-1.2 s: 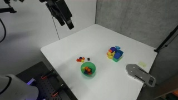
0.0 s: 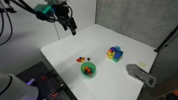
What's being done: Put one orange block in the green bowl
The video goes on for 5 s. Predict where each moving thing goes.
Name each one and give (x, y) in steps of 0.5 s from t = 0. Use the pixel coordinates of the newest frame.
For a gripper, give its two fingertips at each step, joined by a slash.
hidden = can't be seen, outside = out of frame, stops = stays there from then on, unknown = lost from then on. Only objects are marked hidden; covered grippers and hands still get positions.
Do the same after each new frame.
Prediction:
gripper: (74, 35)/(67, 31) (75, 41)/(68, 36) (76, 48)/(71, 43) (77, 53)/(72, 48) (81, 55)/(76, 51) (84, 57)/(79, 53) (87, 60)/(82, 55) (88, 60)/(83, 56) (87, 60)/(82, 56) (87, 60)/(82, 57) (85, 61)/(82, 58)

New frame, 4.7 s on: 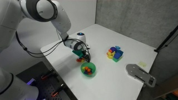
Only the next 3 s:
small orange block: (83, 58) (83, 58) (86, 56) (88, 56) (90, 64) (90, 67) (90, 67)
gripper: (86, 60)/(82, 57) (85, 60)/(83, 59) (87, 57)/(85, 56) (89, 57)/(88, 55) (91, 61)/(89, 59) (93, 60)/(87, 55) (89, 54)/(84, 49)

